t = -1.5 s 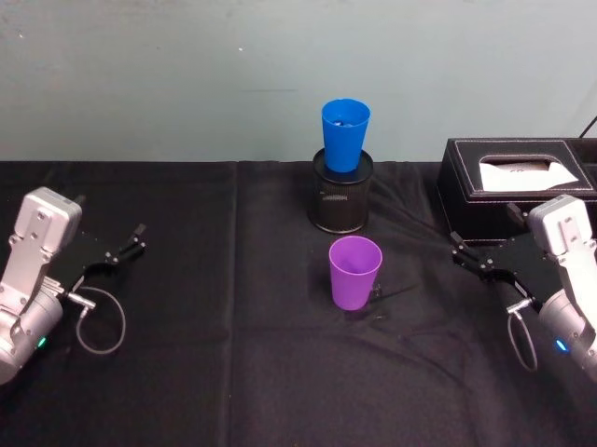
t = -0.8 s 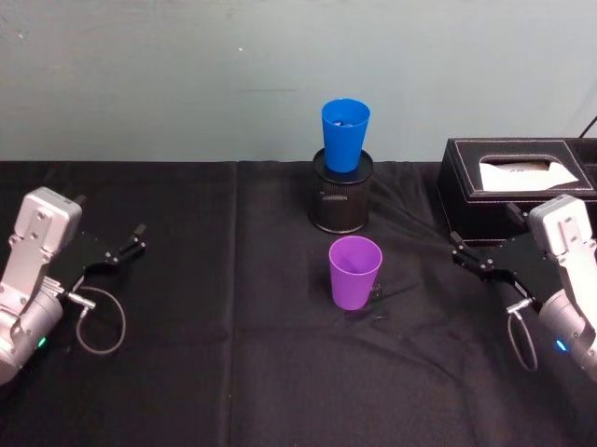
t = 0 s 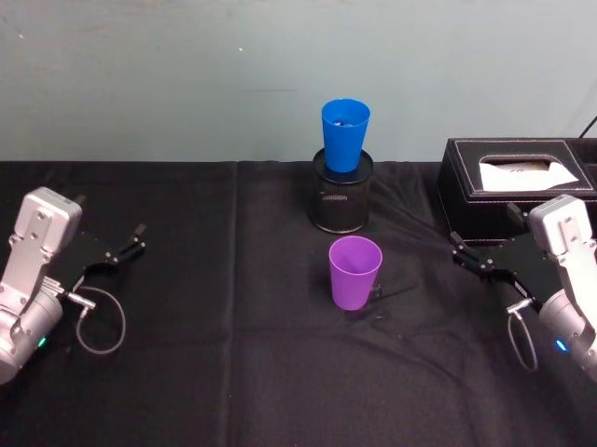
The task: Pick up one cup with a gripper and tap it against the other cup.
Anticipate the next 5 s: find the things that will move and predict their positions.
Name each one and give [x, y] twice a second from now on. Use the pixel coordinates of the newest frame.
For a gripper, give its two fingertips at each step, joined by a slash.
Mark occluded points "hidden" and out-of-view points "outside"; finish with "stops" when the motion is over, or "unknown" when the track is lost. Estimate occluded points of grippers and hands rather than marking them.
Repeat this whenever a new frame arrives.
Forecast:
purple plastic cup: [354, 271] [354, 271] [354, 271] [354, 271] [353, 269] [351, 268] [353, 266] [357, 246] [363, 231] [368, 220] [368, 220]
robot's right gripper: [455, 237]/[508, 209] [449, 250]/[501, 220] [392, 288]/[436, 253] [349, 283]/[390, 249] [338, 278]/[378, 246] [326, 274]/[365, 242] [327, 269]/[361, 242] [332, 252]/[362, 227] [341, 225]/[371, 197] stops

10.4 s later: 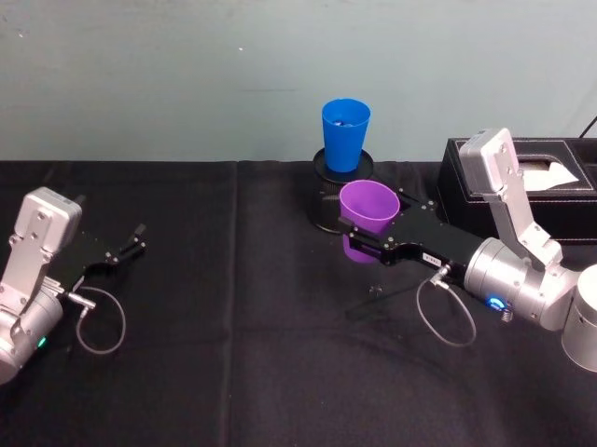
purple plastic cup: [368, 220] [368, 220] [365, 221] [373, 203] [367, 185] [362, 173] [359, 170] stops
robot's right gripper: [342, 223]/[373, 195] [342, 223]/[373, 195] [340, 224]/[370, 196] [348, 207]/[378, 181] [344, 183]/[374, 162] [337, 170]/[368, 149] stops

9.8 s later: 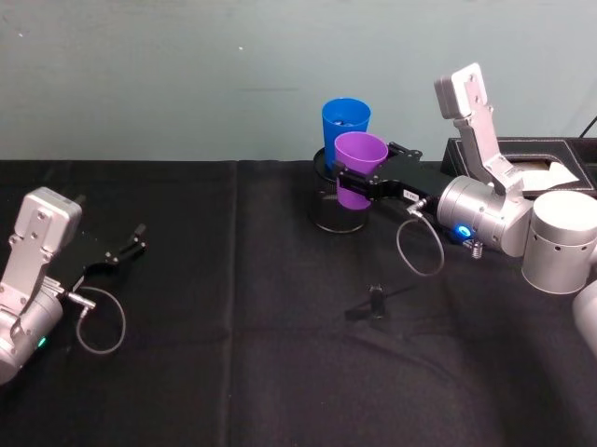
purple plastic cup: [359, 169] [359, 169] [359, 169] [359, 169] [359, 169] [359, 169] [359, 169] [359, 169] [359, 169] [359, 169] [354, 181]
robot's right gripper: [335, 167]/[366, 148] [335, 167]/[366, 148] [335, 167]/[366, 148] [335, 167]/[366, 148] [335, 167]/[366, 148] [335, 167]/[366, 148] [335, 167]/[366, 148] [335, 167]/[366, 148] [335, 167]/[366, 148] [335, 167]/[366, 148] [330, 178]/[361, 157]

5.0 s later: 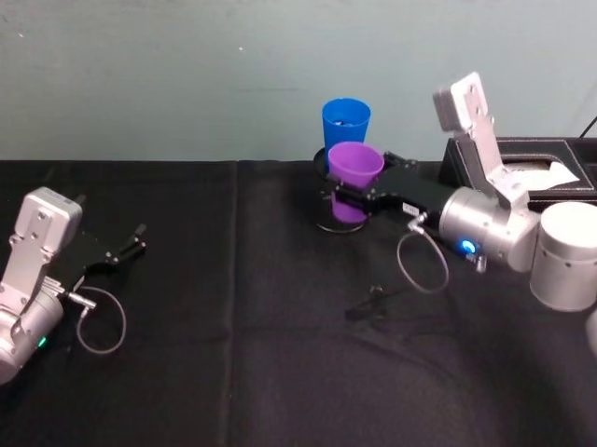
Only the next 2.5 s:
purple plastic cup: [354, 181] [351, 241] [352, 269] [351, 274] stops
robot's right gripper: [330, 178]/[361, 157] [325, 250]/[355, 223] [326, 274]/[358, 246] [324, 265]/[366, 230] [411, 215]/[469, 195] [424, 227]/[482, 211]

